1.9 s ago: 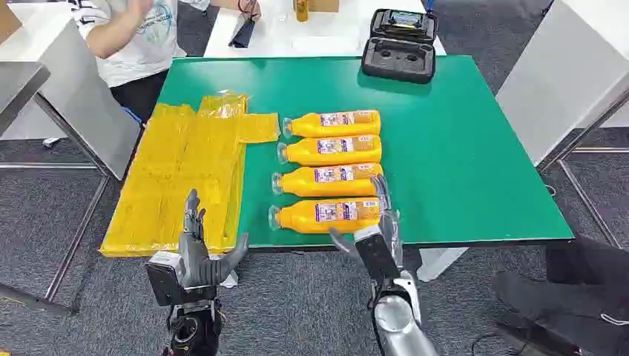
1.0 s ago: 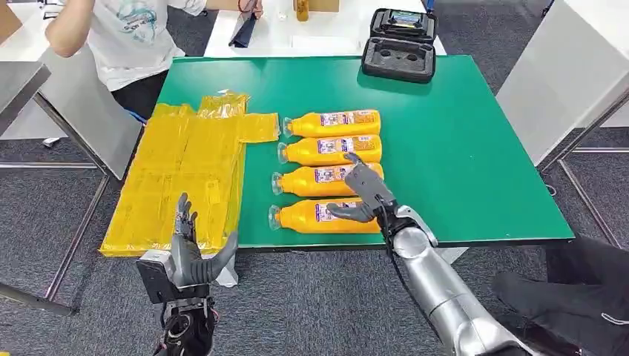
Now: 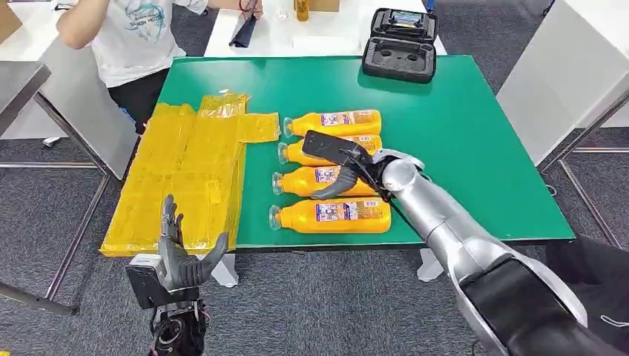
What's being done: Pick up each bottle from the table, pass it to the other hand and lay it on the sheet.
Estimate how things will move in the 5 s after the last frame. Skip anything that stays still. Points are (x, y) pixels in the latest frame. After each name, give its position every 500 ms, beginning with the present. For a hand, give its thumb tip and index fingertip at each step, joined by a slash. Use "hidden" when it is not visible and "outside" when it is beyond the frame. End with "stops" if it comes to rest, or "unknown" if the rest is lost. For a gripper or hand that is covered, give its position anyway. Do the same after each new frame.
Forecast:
orange juice bottle: (332, 215) (332, 215) (332, 215) (332, 215) (332, 215) (332, 216) (330, 220) (328, 223) (327, 226) stops
right robot hand: (313, 196)/(311, 148) (328, 205)/(322, 158) (343, 214)/(334, 169) (356, 222)/(342, 178) (356, 225)/(341, 182) (356, 231)/(341, 189) (360, 241)/(345, 198) (365, 251)/(349, 208) (368, 255)/(351, 213) (368, 250)/(350, 212) (368, 246)/(350, 211)
human hand on the left: outside outside outside (235, 23)/(240, 18) (235, 23)/(240, 18) (234, 24)/(239, 19) outside outside outside outside (181, 1)/(185, 0)

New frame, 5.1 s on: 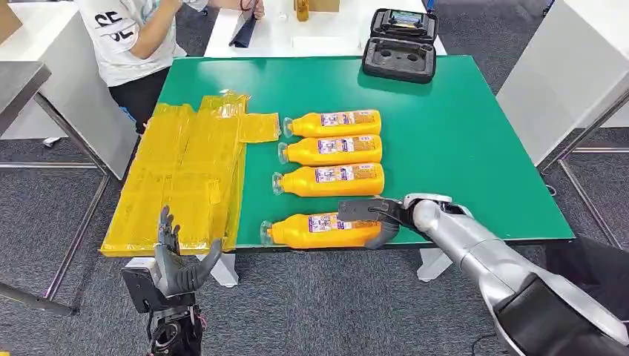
orange juice bottle: (324, 230) (324, 230) (303, 208) (277, 207) (253, 213) (245, 218) (241, 223) (235, 231) (239, 234) (246, 237) (252, 241)
left robot hand: (218, 241)/(166, 207) (221, 243)/(171, 209) (216, 247)/(164, 214) (209, 248)/(186, 216) (204, 246)/(192, 217) (215, 241)/(196, 210) (230, 241)/(209, 203) (249, 248)/(232, 196) (257, 254)/(245, 198) (263, 254)/(256, 206) (268, 253)/(265, 215)
right robot hand: (368, 245)/(350, 210) (367, 245)/(350, 210) (340, 234)/(340, 195) (320, 235)/(316, 189) (299, 243)/(294, 193) (285, 252)/(289, 204) (279, 261)/(286, 212) (277, 270)/(279, 219) (278, 275)/(282, 223) (277, 280)/(285, 230) (276, 285)/(287, 238)
human hand on the left: (181, 1)/(185, 0) (189, 3)/(193, 0) (190, 3)/(194, 0) (190, 3)/(194, 0) (190, 3)/(194, 0) (185, 4)/(192, 2) (183, 8)/(191, 6) (186, 15)/(192, 14) (181, 9)/(188, 7) (178, 5)/(185, 3) (175, 3)/(182, 0)

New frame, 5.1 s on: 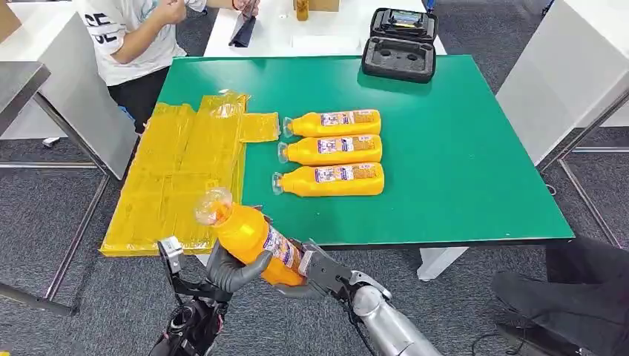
orange juice bottle: (254, 242) (252, 239) (242, 227) (196, 202) (182, 182) (168, 179) (161, 183) (161, 196) (159, 209) (158, 215) (158, 219)
left robot hand: (269, 253)/(267, 217) (268, 250)/(266, 216) (257, 237)/(254, 204) (217, 208)/(203, 183) (202, 198)/(191, 158) (187, 196)/(185, 157) (178, 202)/(180, 161) (176, 215)/(181, 176) (175, 227)/(183, 190) (173, 236)/(186, 194) (171, 241)/(188, 193)
right robot hand: (276, 286)/(288, 239) (278, 284)/(288, 236) (287, 269)/(283, 216) (326, 239)/(298, 191) (342, 231)/(315, 181) (350, 237)/(324, 185) (349, 239)/(324, 188) (345, 242)/(319, 195) (342, 246)/(318, 199) stops
human hand on the left: (175, 3)/(182, 0) (169, 54)/(172, 56) (137, 125)/(131, 132) (139, 133)/(133, 140) (138, 133)/(133, 140) (138, 130)/(133, 136) (134, 129)/(130, 135) (135, 131)/(131, 137) (135, 131)/(131, 137) (133, 130)/(130, 137) (166, 118)/(165, 126)
human hand on the right: (243, 10)/(249, 16) (243, 10)/(249, 16) (243, 10)/(249, 16) (243, 9)/(249, 15) (251, 9)/(257, 15) (252, 9)/(258, 15) (247, 10)/(254, 16) (246, 10)/(253, 16) (247, 9)/(254, 15) (246, 9)/(253, 15) (226, 10)/(233, 16)

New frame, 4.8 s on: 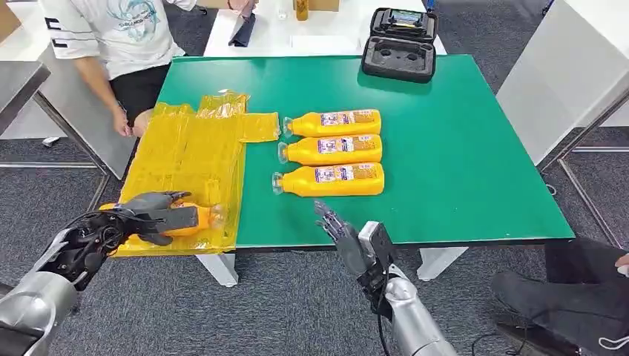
orange juice bottle: (158, 218) (157, 220) (156, 222) (155, 224) (154, 224) (154, 224) (154, 224) (167, 182) (179, 140) (192, 98) (192, 98)
orange juice bottle: (330, 180) (330, 180) (341, 198) (344, 203) stops
left robot hand: (171, 241)/(190, 194) (170, 242)/(185, 193) (180, 231)/(185, 189) (173, 212)/(181, 181) (196, 183)/(190, 135) (205, 183)/(168, 126) (211, 188)/(166, 133) (217, 186)/(173, 132) (222, 185)/(180, 131) (227, 183)/(187, 130) (226, 186)/(187, 135)
right robot hand: (340, 248)/(316, 202) (339, 251)/(316, 206) (340, 254)/(316, 210) (340, 255)/(317, 212) (332, 247)/(316, 209) (312, 226)/(317, 175) (329, 202)/(327, 148) (347, 205)/(341, 155) (365, 209)/(355, 162) (383, 212)/(369, 169) (361, 221)/(344, 181)
human hand on the left: (132, 130)/(128, 137) (218, 99)/(222, 111) (302, 200)/(300, 213) (289, 178)/(289, 192) (198, 42)/(201, 47) (151, 117)/(153, 128) (115, 227)/(104, 241) (140, 159)/(135, 170) (165, 91)/(165, 100) (190, 23)/(196, 30) (212, 10)/(219, 16)
human hand on the right: (241, 9)/(247, 15) (203, 12)/(212, 18) (257, 109)/(282, 104) (257, 108)/(281, 106) (239, 80)/(253, 84) (190, 67)/(200, 69) (189, 70)/(198, 70) (186, 64)/(195, 64) (184, 57)/(193, 59) (182, 51)/(191, 53) (210, 18)/(219, 24)

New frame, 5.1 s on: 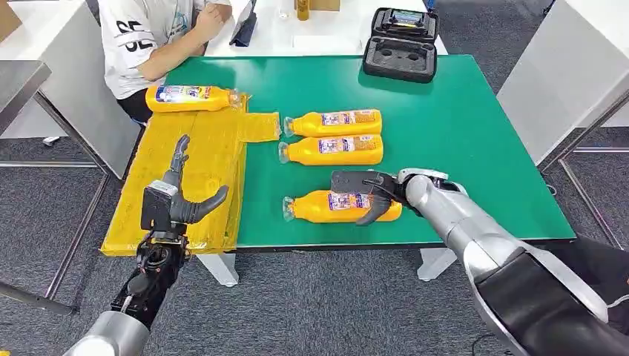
orange juice bottle: (345, 206) (344, 207) (345, 215) (345, 216) (345, 216) (350, 212) (346, 208) (328, 201) (307, 192) (279, 200) (246, 217)
orange juice bottle: (332, 150) (332, 150) (332, 150) (332, 150) (332, 150) (332, 150) (332, 150) (332, 150) (332, 150) (341, 172) (355, 208)
left robot hand: (226, 187)/(187, 136) (226, 189)/(187, 139) (227, 192)/(188, 141) (228, 195)/(190, 146) (229, 199)/(192, 150) (233, 202)/(197, 155) (232, 205)/(196, 158) (212, 211)/(186, 167) (188, 218)/(174, 178) (194, 225)/(184, 186) (221, 234)/(208, 193)
right robot hand: (357, 223)/(339, 184) (360, 227)/(340, 188) (370, 237)/(345, 197) (378, 241)/(352, 201) (381, 241)/(359, 201) (388, 235)/(369, 197) (384, 233)/(371, 195) (363, 232)/(357, 190) (338, 231)/(341, 185) (306, 246)/(316, 198) (268, 271)/(286, 222)
human hand on the left: (216, 8)/(223, 14) (214, 9)/(221, 16) (215, 9)/(222, 16) (216, 9)/(222, 16) (217, 12)/(224, 18) (220, 15)/(227, 21) (220, 15)/(226, 21) (248, 61)/(253, 70) (285, 118)/(286, 132) (302, 163)/(304, 178) (307, 201)/(312, 213)
human hand on the right: (215, 12)/(224, 18) (215, 12)/(224, 18) (215, 12)/(224, 18) (215, 12)/(224, 18) (216, 13)/(225, 19) (218, 14)/(227, 20) (217, 14)/(226, 20) (205, 28)/(214, 33) (189, 46)/(198, 49) (184, 52)/(192, 54) (185, 51)/(194, 53)

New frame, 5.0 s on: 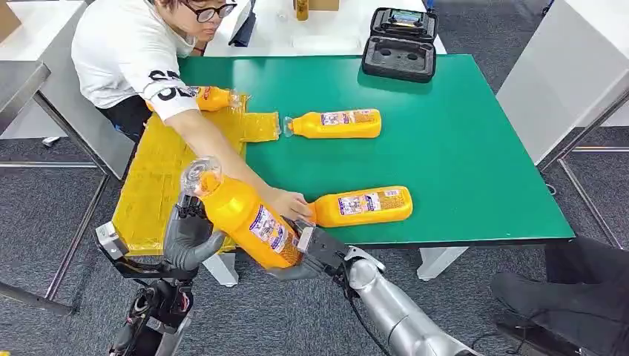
orange juice bottle: (246, 217) (249, 220) (249, 227) (246, 240) (250, 238) (252, 239) (254, 240) (252, 237) (212, 204) (177, 185) (170, 189)
left robot hand: (221, 234)/(208, 193) (229, 250)/(220, 199) (242, 260)/(239, 188) (252, 262)/(255, 183) (260, 256)/(266, 186) (262, 253)/(269, 201) (264, 254)/(271, 213) (265, 250)/(268, 208) (231, 209)/(224, 172) (202, 189)/(180, 153) (196, 199)/(171, 155)
right robot hand: (268, 271)/(286, 222) (273, 274)/(290, 223) (277, 281)/(292, 227) (276, 290)/(287, 235) (277, 290)/(290, 237) (278, 290)/(291, 239) (275, 291)/(287, 241) (283, 270)/(274, 230) (303, 248)/(276, 216) (324, 242)/(290, 204) (334, 241)/(298, 198)
human hand on the left: (307, 201)/(312, 213) (289, 179)/(290, 202) outside outside outside outside outside outside outside outside outside

